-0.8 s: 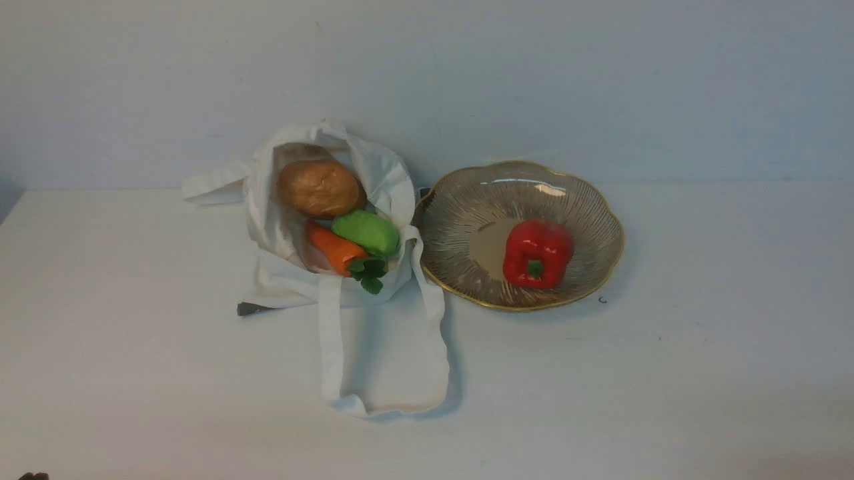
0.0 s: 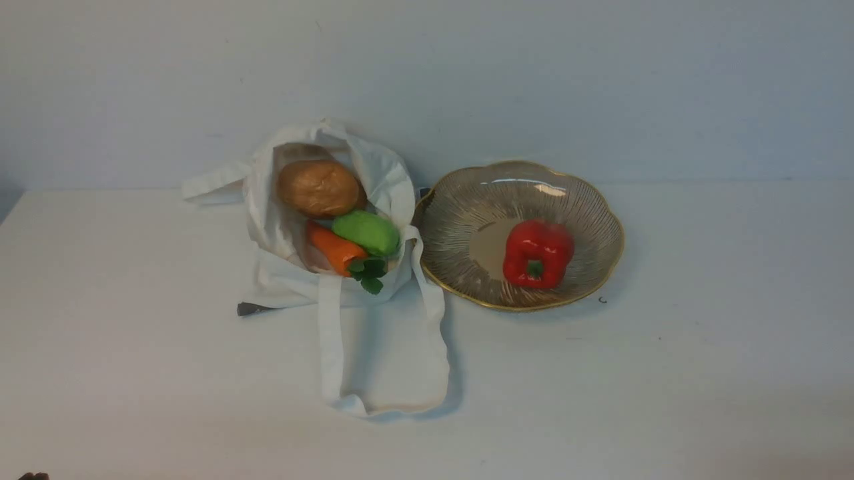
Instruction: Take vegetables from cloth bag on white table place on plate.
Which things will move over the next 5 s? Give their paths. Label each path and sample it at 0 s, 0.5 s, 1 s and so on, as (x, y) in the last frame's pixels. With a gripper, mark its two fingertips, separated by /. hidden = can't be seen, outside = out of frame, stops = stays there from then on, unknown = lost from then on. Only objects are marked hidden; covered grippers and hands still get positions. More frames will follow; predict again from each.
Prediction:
brown potato: (319, 188) (319, 188) (319, 188) (319, 188) (319, 188) (322, 187) (324, 186) (319, 186) (342, 172) (443, 187) (477, 197)
robot's left gripper: outside outside (120, 463)/(120, 463) (199, 368)/(199, 368) (301, 257)/(317, 256) (314, 214)/(360, 190) (306, 199)/(345, 168) (304, 187)/(324, 174) (307, 178)/(333, 169) (455, 161)/(480, 168) (478, 188)/(519, 214)

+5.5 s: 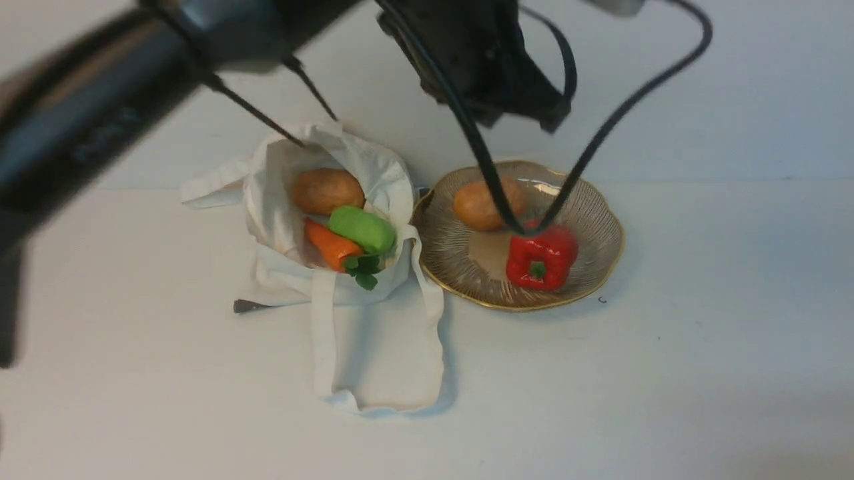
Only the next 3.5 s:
robot's left gripper: (485, 105)/(488, 106) (119, 88)/(119, 88) outside outside (101, 470)/(101, 470) (39, 448)/(39, 448) outside outside

